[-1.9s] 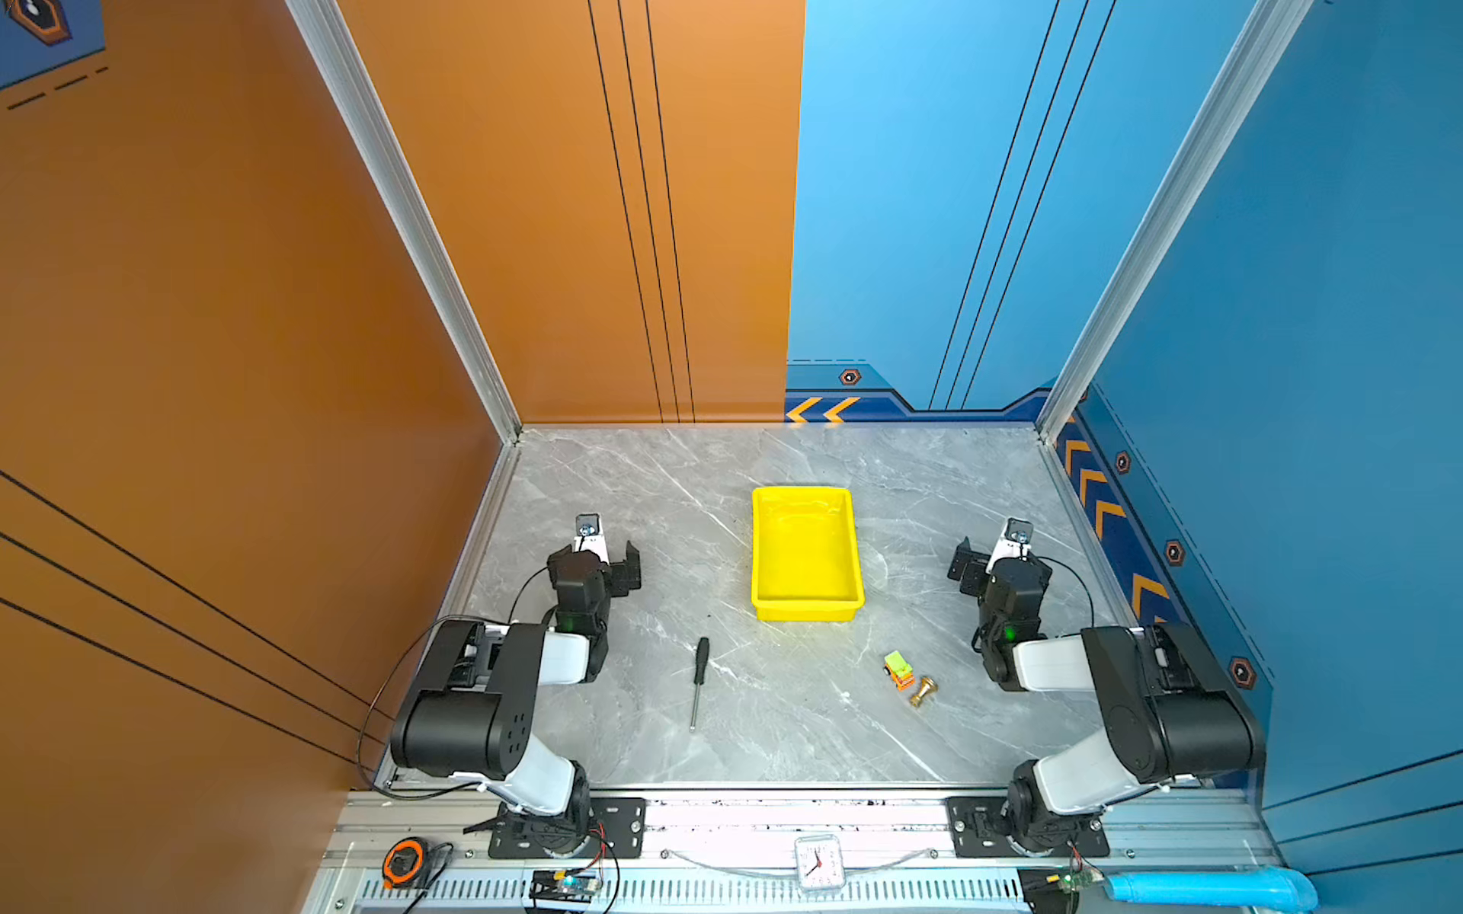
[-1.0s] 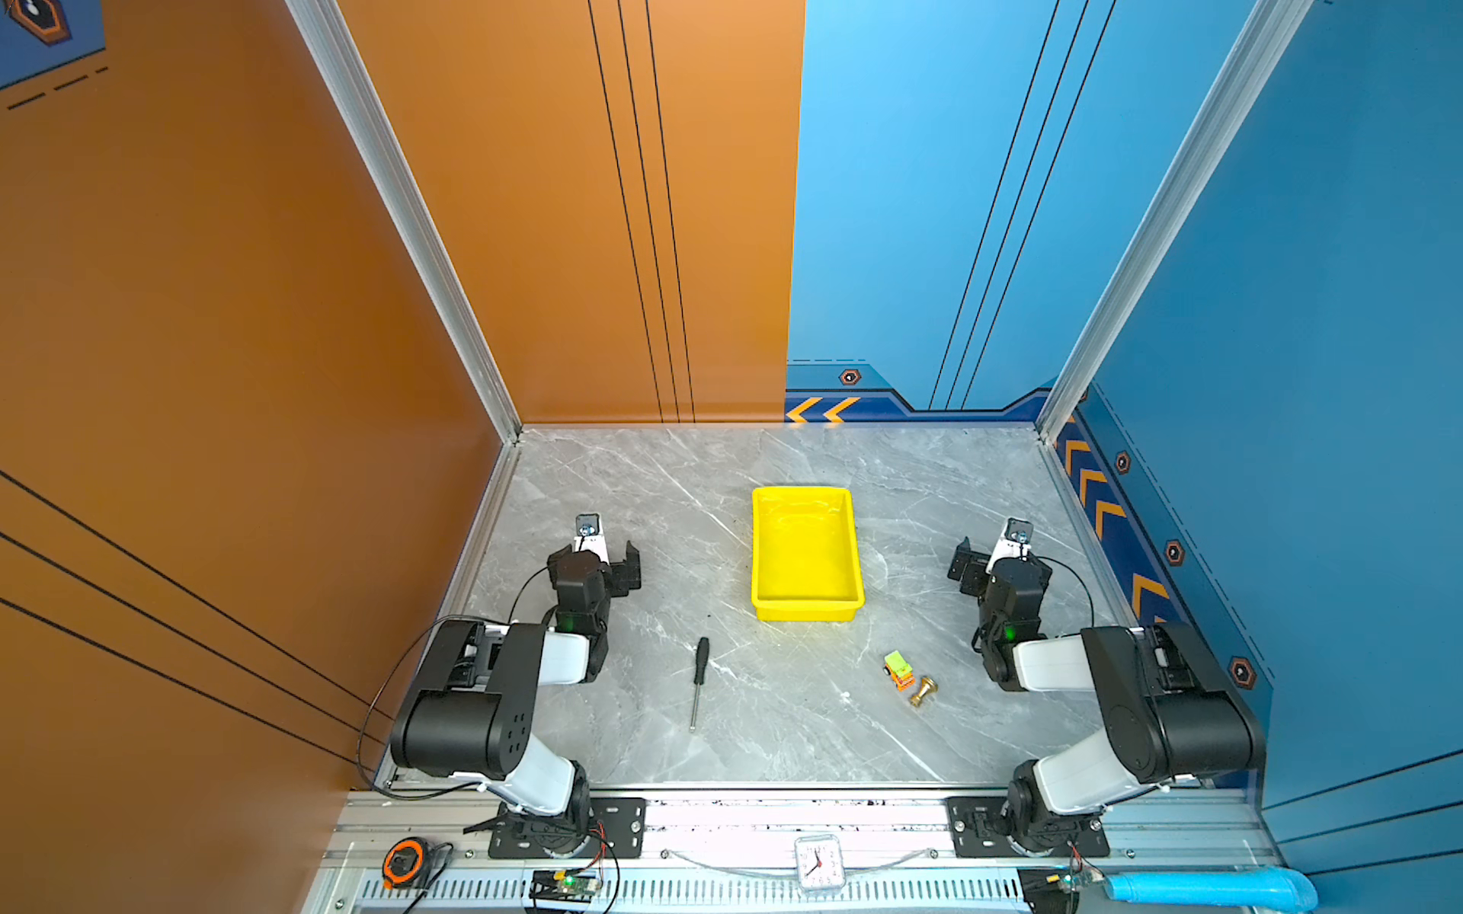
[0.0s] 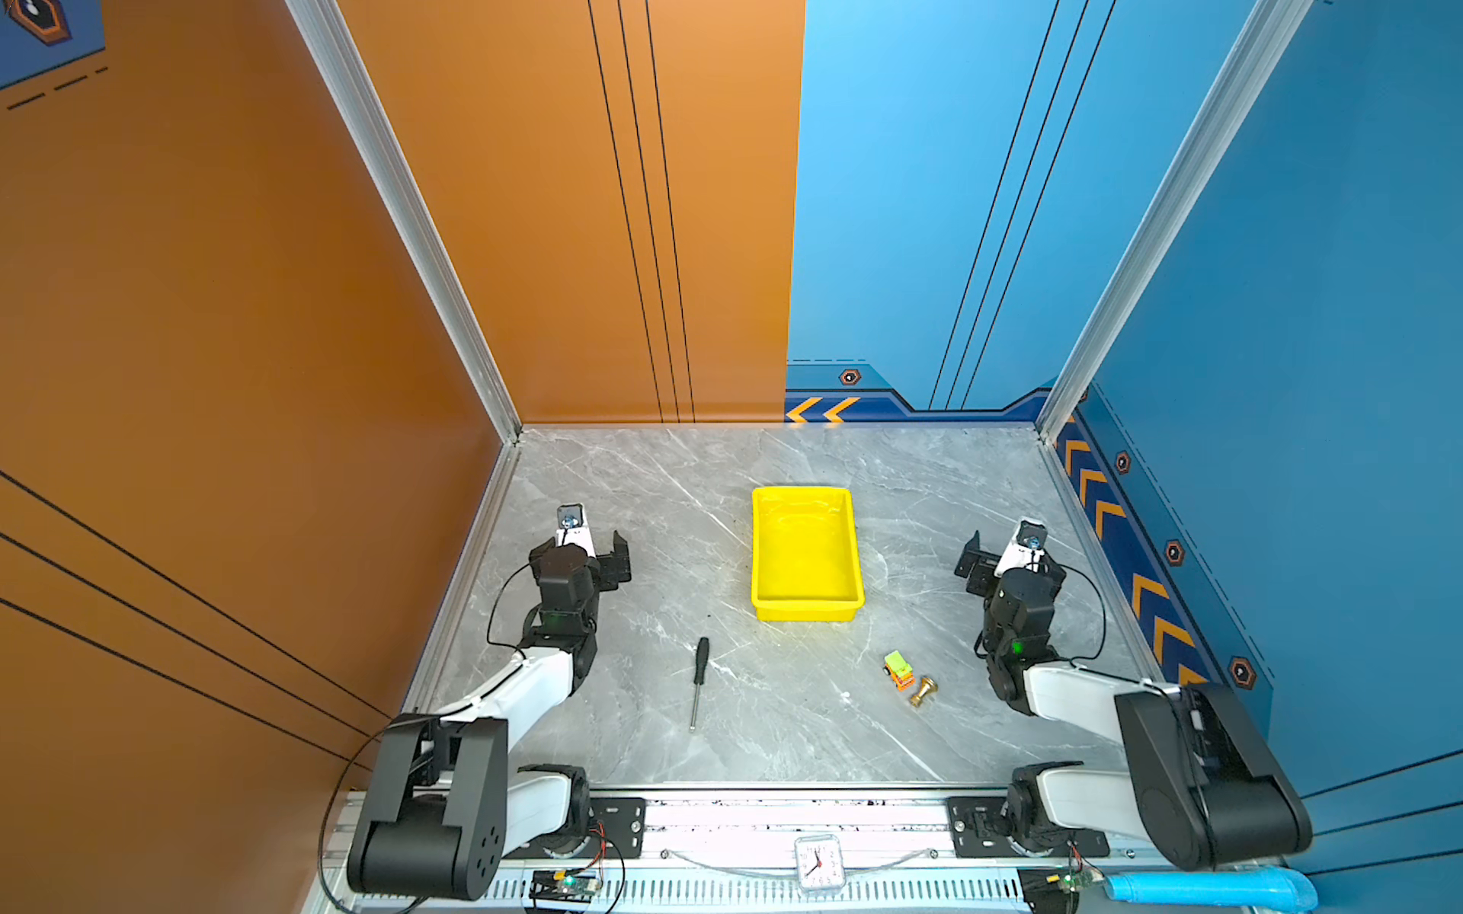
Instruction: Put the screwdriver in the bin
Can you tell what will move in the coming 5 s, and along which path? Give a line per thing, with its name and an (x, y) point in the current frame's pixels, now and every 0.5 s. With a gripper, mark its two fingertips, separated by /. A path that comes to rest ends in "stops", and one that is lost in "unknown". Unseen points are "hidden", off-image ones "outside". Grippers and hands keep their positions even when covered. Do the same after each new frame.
black-handled screwdriver: (699, 681) (699, 681) (699, 681) (699, 681) (699, 681) (699, 681) (700, 679) (712, 675) (724, 626) (754, 556) (779, 516)
robot's left gripper: (556, 541)/(615, 535) (570, 543)/(631, 530) (626, 609)/(686, 599) (657, 643)/(717, 639) (671, 646)/(727, 644) (682, 651)/(721, 651) (701, 655)/(719, 654) (705, 655)/(717, 655) (718, 599)/(730, 598) (746, 514)/(758, 513) (773, 490)/(785, 489)
robot's right gripper: (978, 535)/(1039, 552) (1008, 507)/(1067, 541) (923, 545)/(987, 560) (859, 583)/(922, 572) (849, 604)/(910, 590) (849, 603)/(909, 590) (852, 602)/(912, 589) (855, 596)/(914, 583) (846, 591)/(902, 573) (840, 575)/(895, 552) (842, 568)/(897, 547)

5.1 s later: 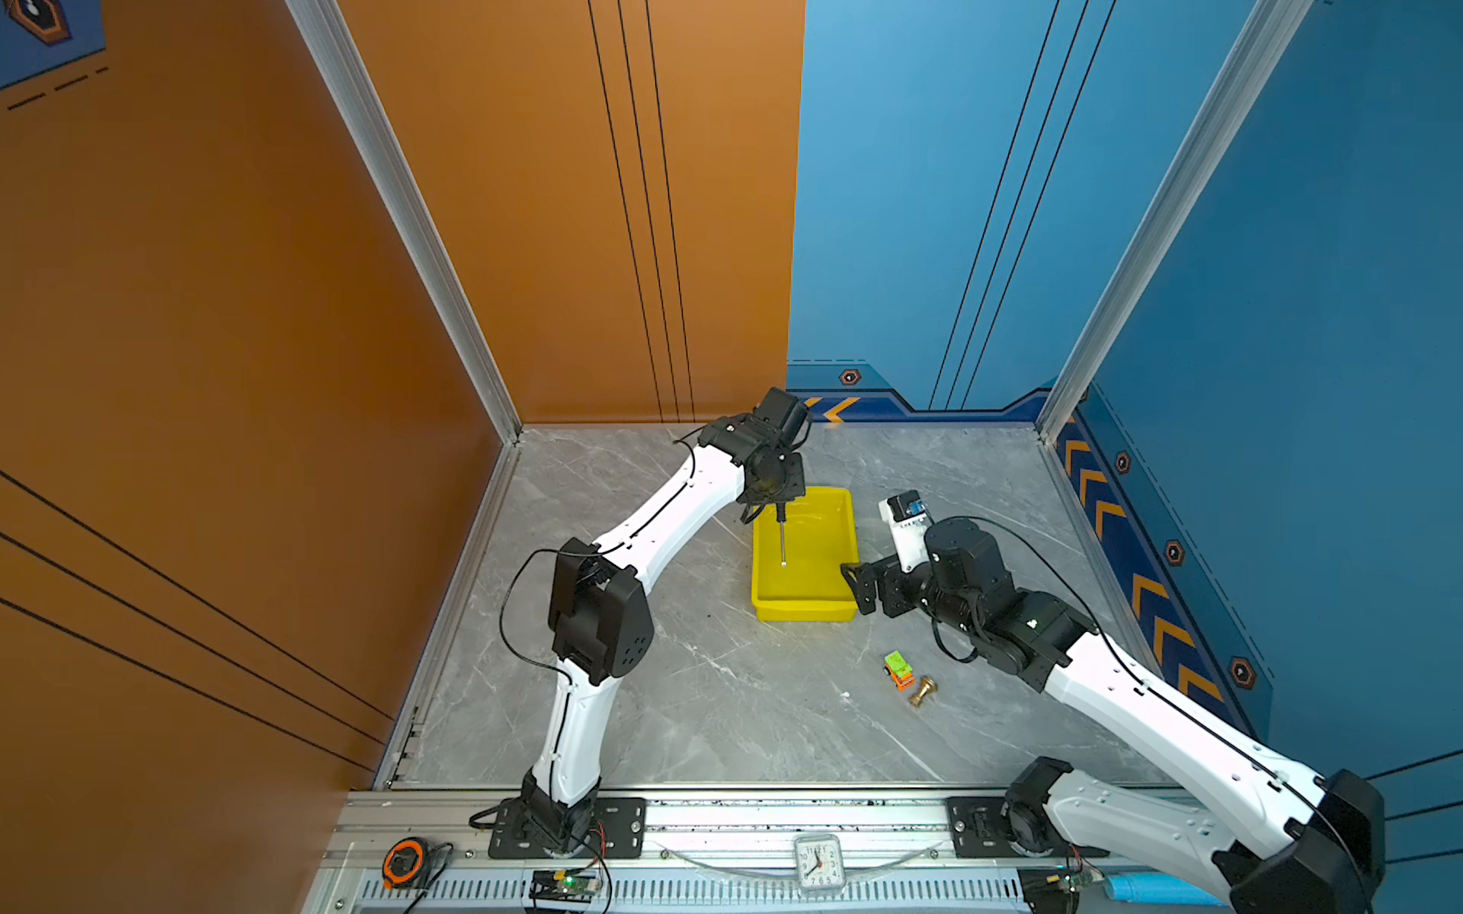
black-handled screwdriver: (782, 514) (788, 526) (793, 535) (797, 544) (800, 551) stops
robot's left gripper: (775, 490)/(786, 489) (781, 499)/(793, 498) (788, 514)/(799, 512) (790, 524)/(801, 522) (796, 534)/(806, 533) (796, 538)/(806, 536) (796, 543)/(806, 542) (795, 543)/(806, 542) (786, 544)/(813, 540) (779, 528)/(830, 522) (731, 540)/(791, 545)
robot's right gripper: (843, 568)/(897, 547) (846, 567)/(902, 548) (852, 576)/(907, 559) (857, 578)/(912, 563) (860, 579)/(916, 565) (862, 582)/(918, 569) (862, 582)/(918, 569) (863, 582)/(919, 569) (868, 578)/(925, 567) (872, 576)/(929, 565) (894, 571)/(953, 565)

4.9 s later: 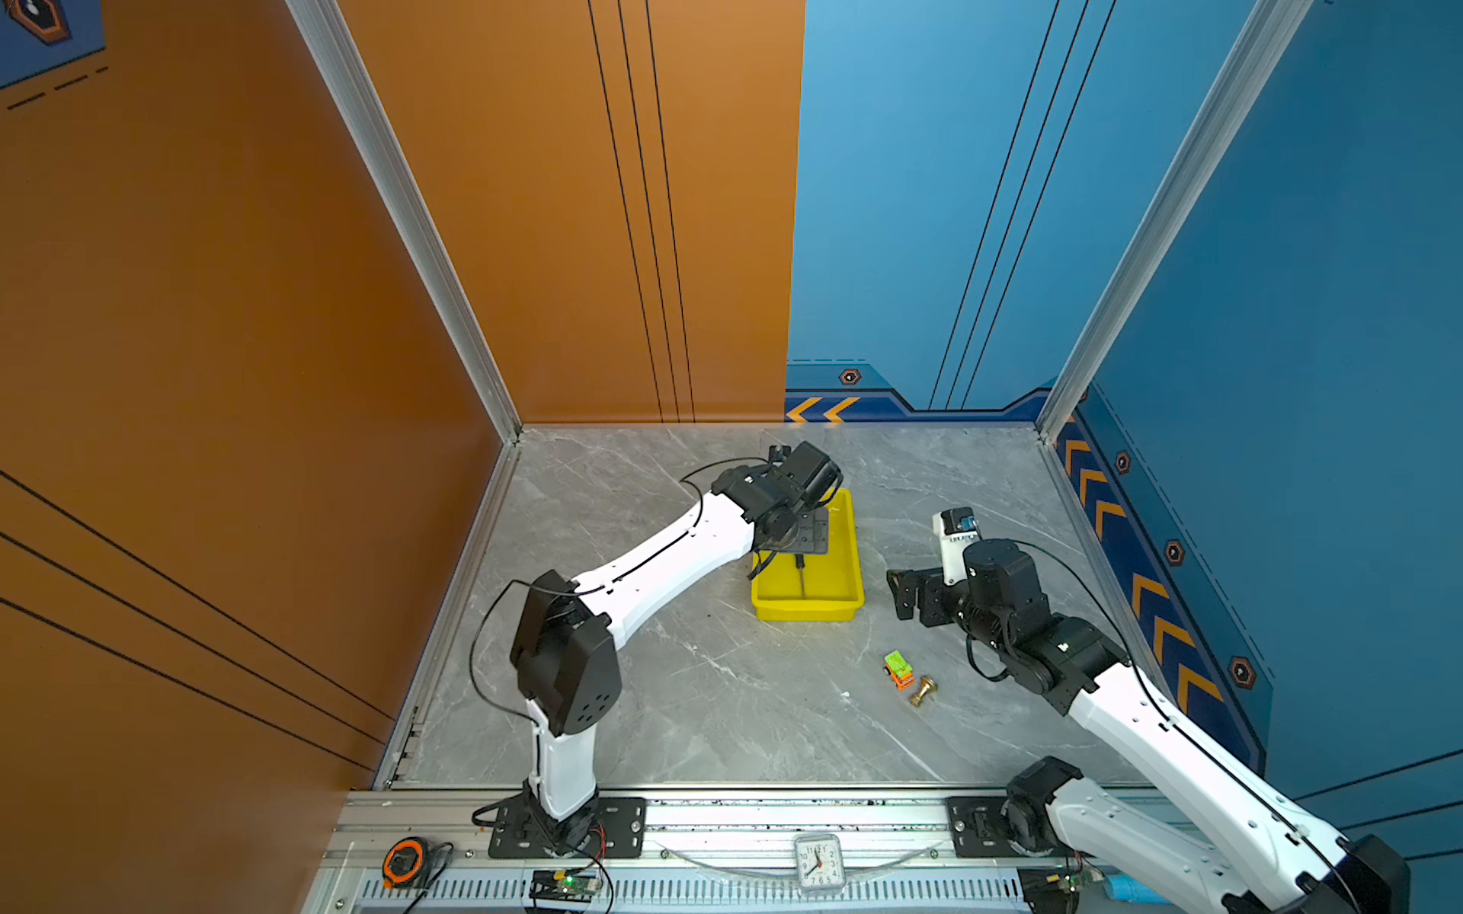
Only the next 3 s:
robot's left gripper: (751, 532)/(811, 534) (631, 573)/(695, 572) (536, 625)/(601, 608) (534, 599)/(593, 587) (554, 560)/(611, 551) stops
robot's right gripper: (889, 575)/(947, 567) (919, 569)/(981, 571) (933, 575)/(995, 575) (941, 553)/(1000, 557) (945, 548)/(1003, 552) stops

